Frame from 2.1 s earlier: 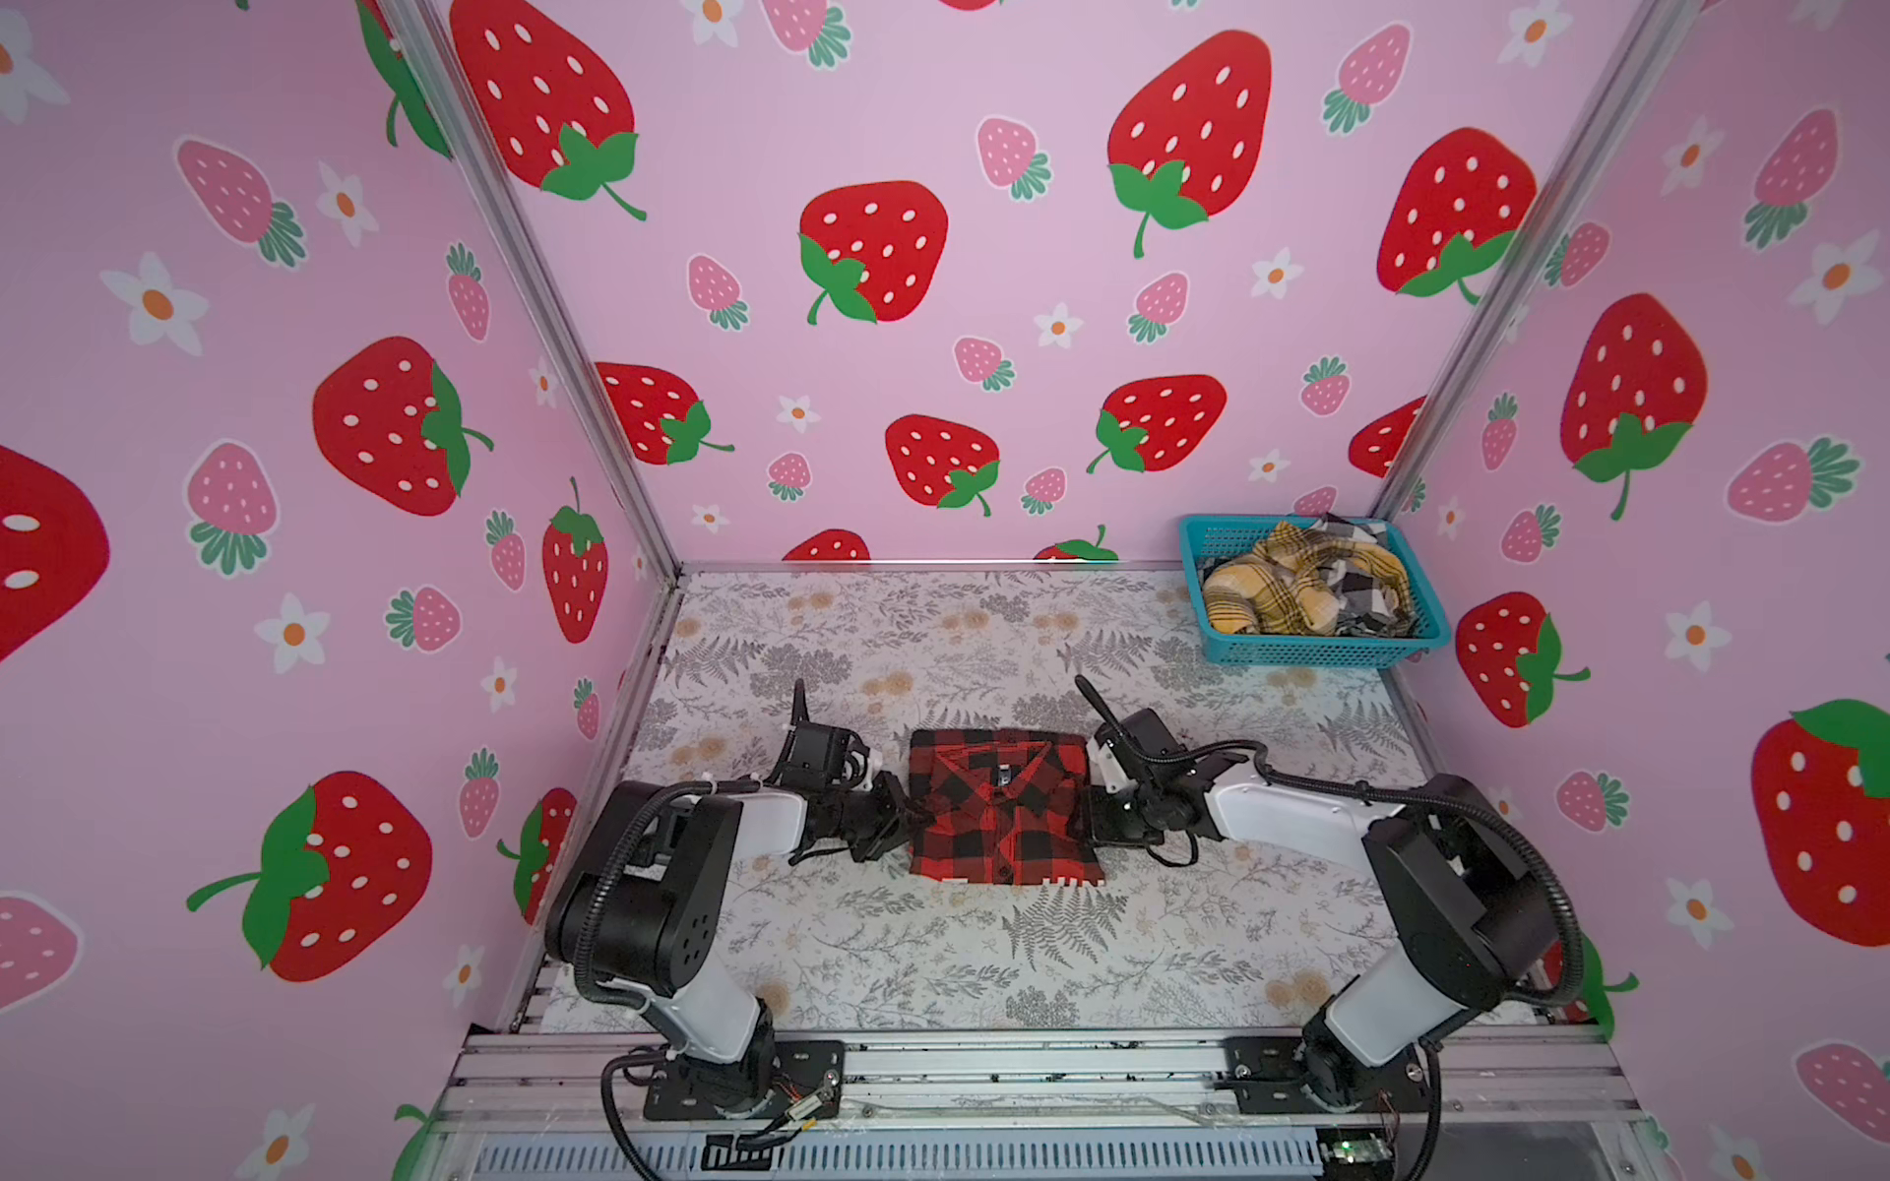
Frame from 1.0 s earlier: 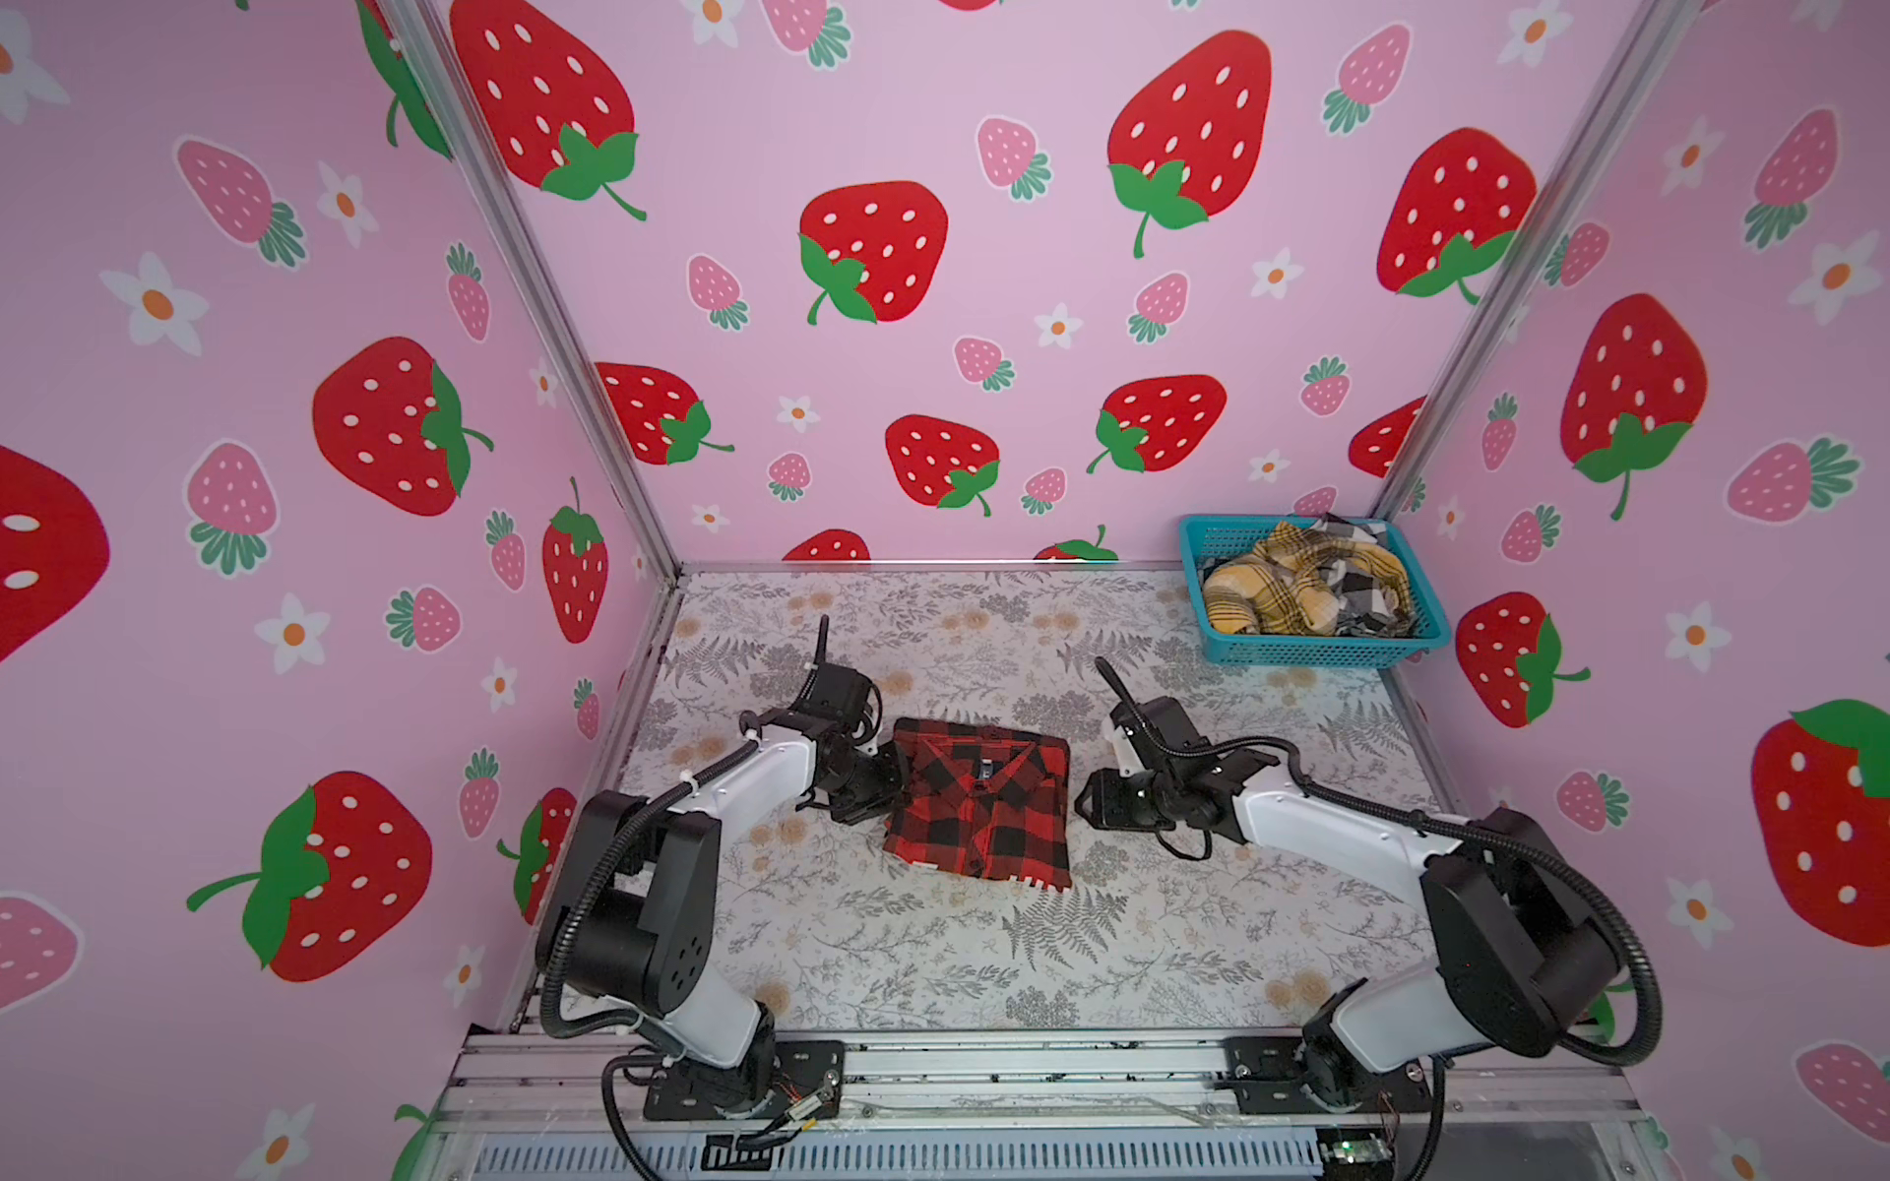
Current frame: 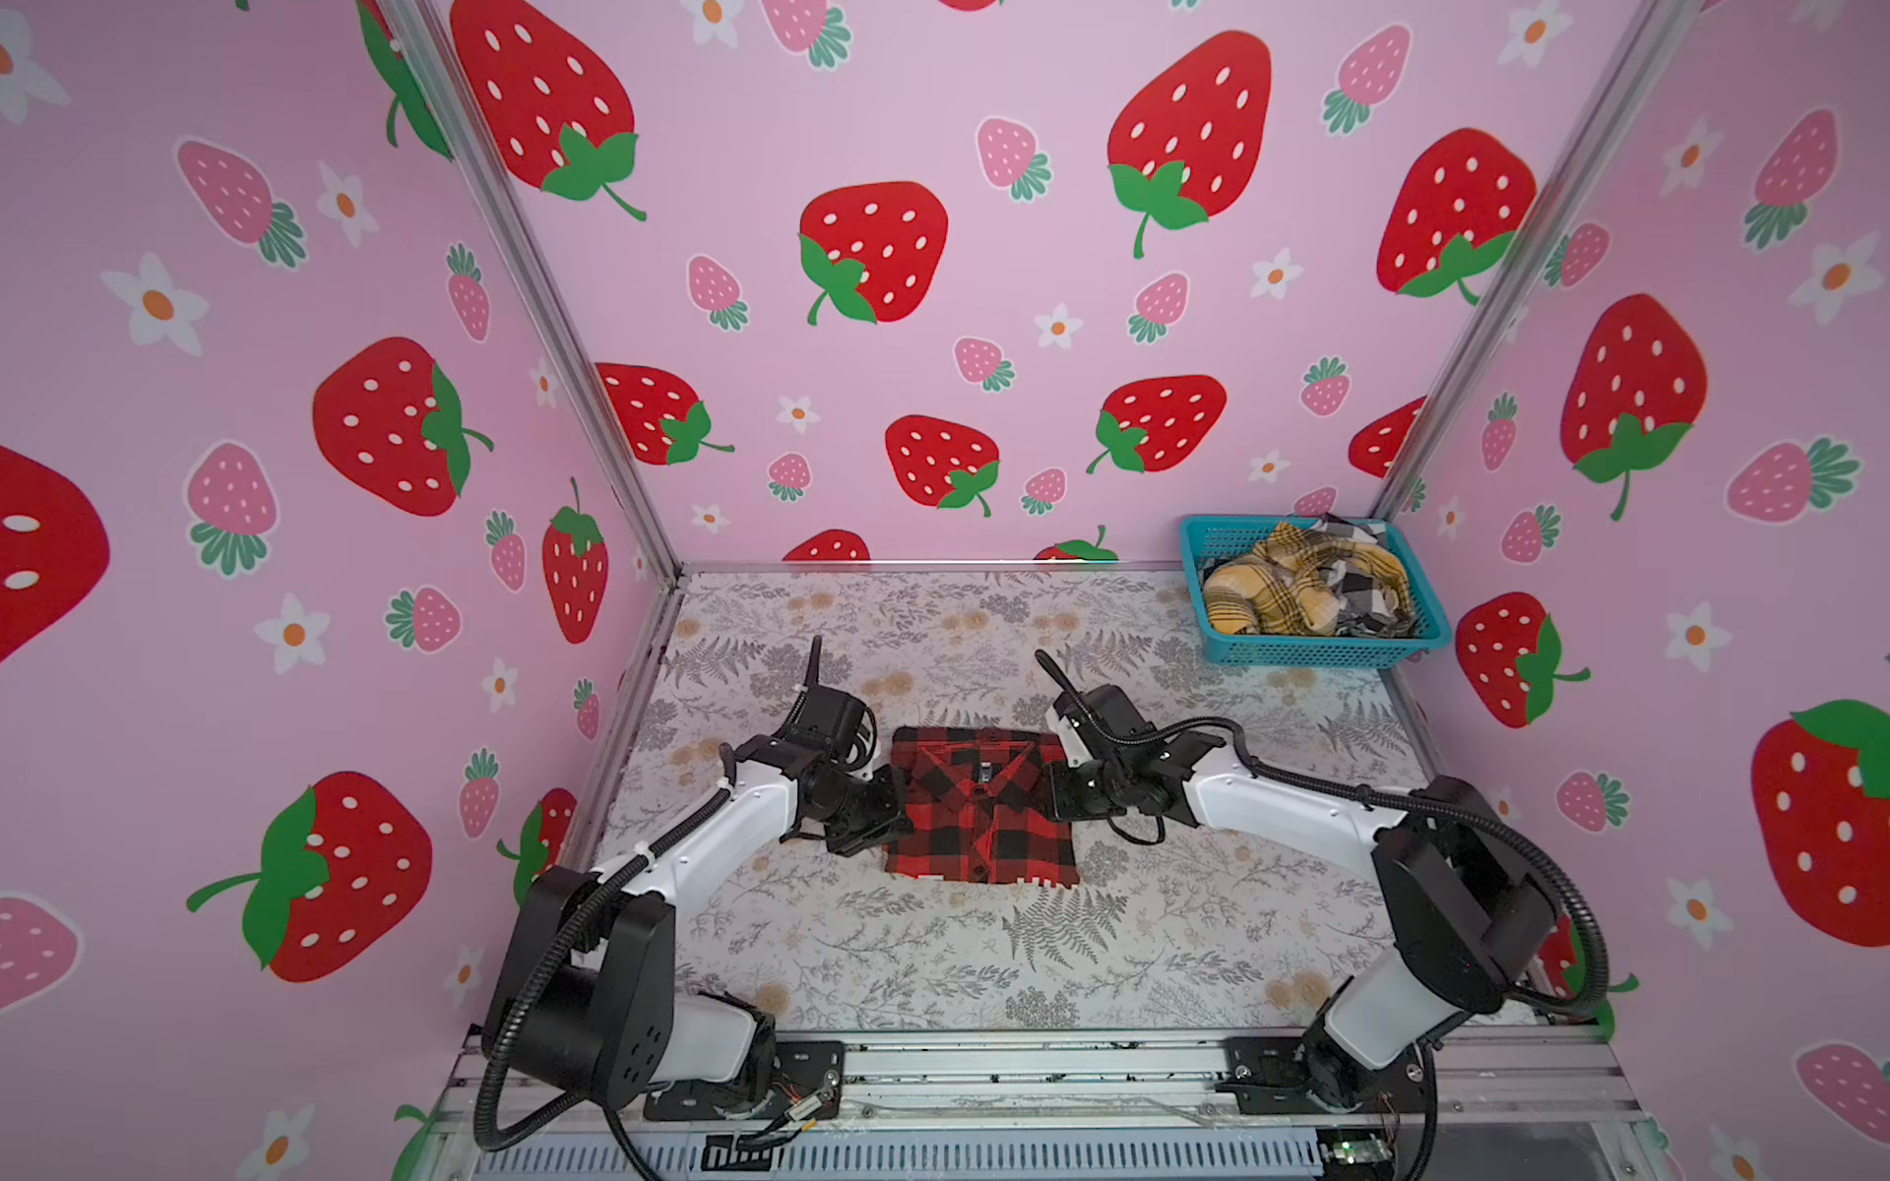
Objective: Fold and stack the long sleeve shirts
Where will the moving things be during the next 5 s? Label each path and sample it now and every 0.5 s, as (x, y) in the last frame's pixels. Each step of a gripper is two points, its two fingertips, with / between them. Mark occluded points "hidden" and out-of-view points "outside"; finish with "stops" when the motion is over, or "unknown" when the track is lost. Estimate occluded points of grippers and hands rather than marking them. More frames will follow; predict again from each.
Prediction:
red and black plaid shirt: (983, 803) (981, 803) (981, 803) (981, 803) (982, 803) (983, 803) (969, 794) (933, 771) (774, 716) (729, 712) (718, 709)
robot's left gripper: (910, 827)/(910, 827) (914, 860)/(914, 860) (881, 802)/(907, 786) (872, 826)/(899, 805) (885, 824)/(913, 799) (901, 818)/(919, 801) (917, 813)/(918, 812) (859, 761)/(861, 760) (687, 714)/(688, 713) (659, 712)/(661, 711) (621, 718)/(661, 705)
robot's right gripper: (1029, 799)/(1050, 800) (1039, 816)/(1057, 817) (1039, 817)/(1057, 818) (1048, 807)/(1072, 810) (1061, 804)/(1093, 810) (1077, 815)/(1108, 823) (1078, 814)/(1108, 822) (1082, 810)/(1111, 818) (1093, 823)/(1123, 829) (1100, 835)/(1131, 841) (1099, 820)/(1127, 826)

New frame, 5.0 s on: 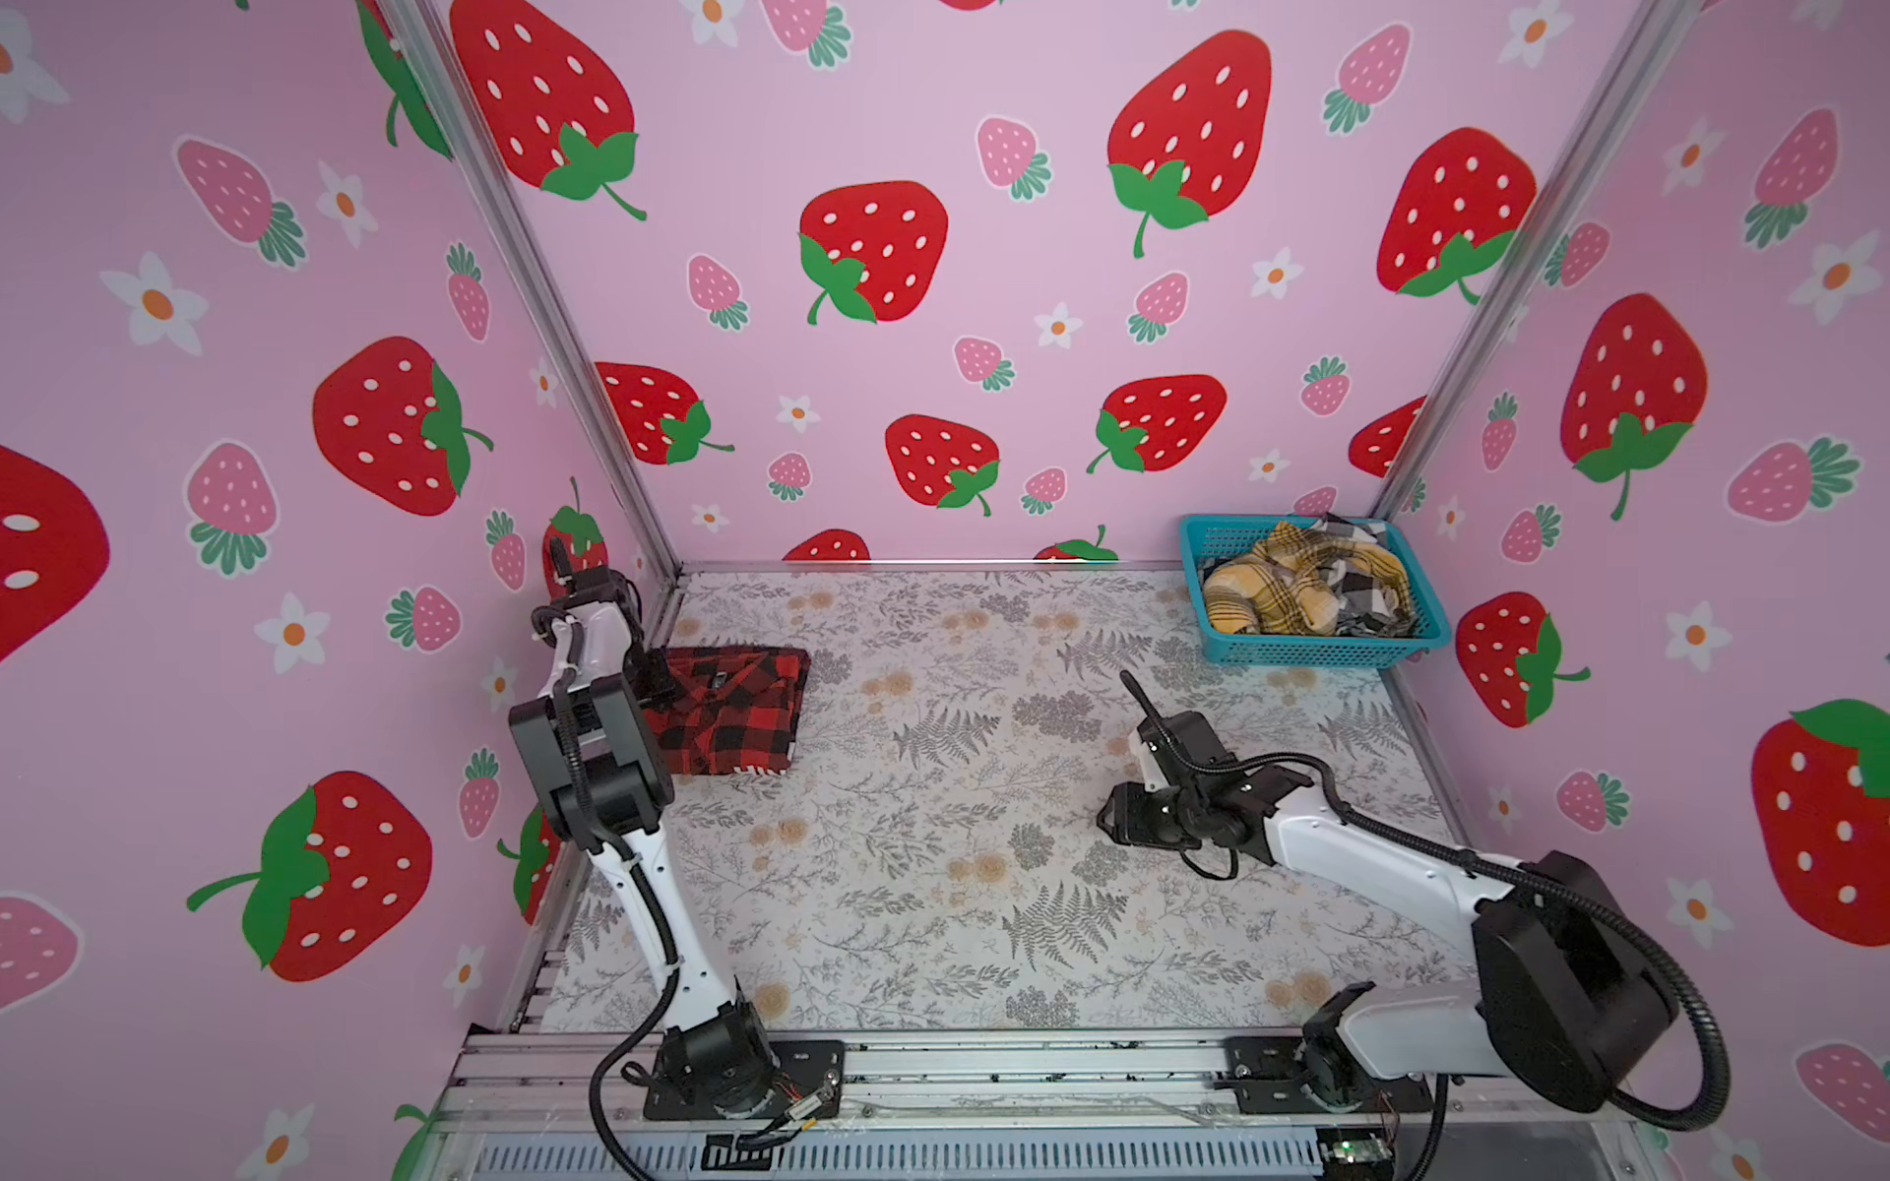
robot's left gripper: (621, 718)/(661, 705) (655, 678)/(666, 670) (726, 731)/(726, 731) (733, 746)/(733, 746) (784, 695)/(797, 685) (816, 680)/(839, 673) (755, 770)/(826, 763) (747, 741)/(815, 735) (759, 731)/(825, 727) stops
robot's right gripper: (1099, 820)/(1127, 826) (1090, 814)/(1117, 820) (1083, 811)/(1109, 817) (1085, 814)/(1111, 820) (1096, 747)/(1125, 752) (1173, 690)/(1220, 698) (1276, 746)/(1355, 775) (1275, 743)/(1352, 764) (1244, 713)/(1315, 717) stops

